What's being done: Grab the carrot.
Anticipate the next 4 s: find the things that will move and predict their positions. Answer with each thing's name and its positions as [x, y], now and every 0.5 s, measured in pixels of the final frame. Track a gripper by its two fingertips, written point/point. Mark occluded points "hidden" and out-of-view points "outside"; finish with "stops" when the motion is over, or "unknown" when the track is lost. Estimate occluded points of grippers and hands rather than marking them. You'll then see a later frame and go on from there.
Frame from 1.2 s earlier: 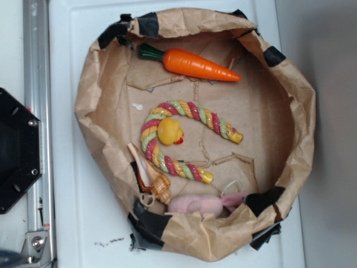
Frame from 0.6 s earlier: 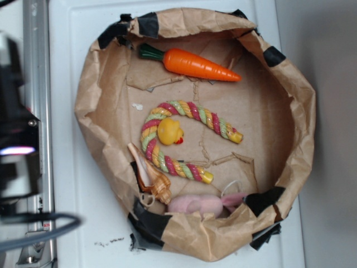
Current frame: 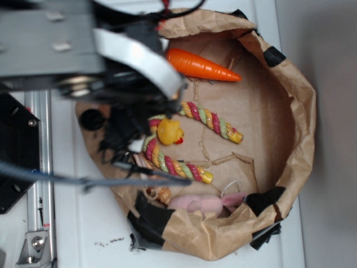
orange toy carrot: [189, 64] [189, 64] hidden hidden [189, 64] [190, 62] [191, 61] [189, 64] [184, 79]
robot's right gripper: [156, 69]/[141, 129] [196, 69]/[174, 117] [207, 62]/[183, 109] [212, 41]/[191, 88] [213, 39]/[192, 83] [211, 45]/[190, 87] [216, 54]/[199, 90] [210, 57]/[196, 83] [217, 75]/[201, 111]

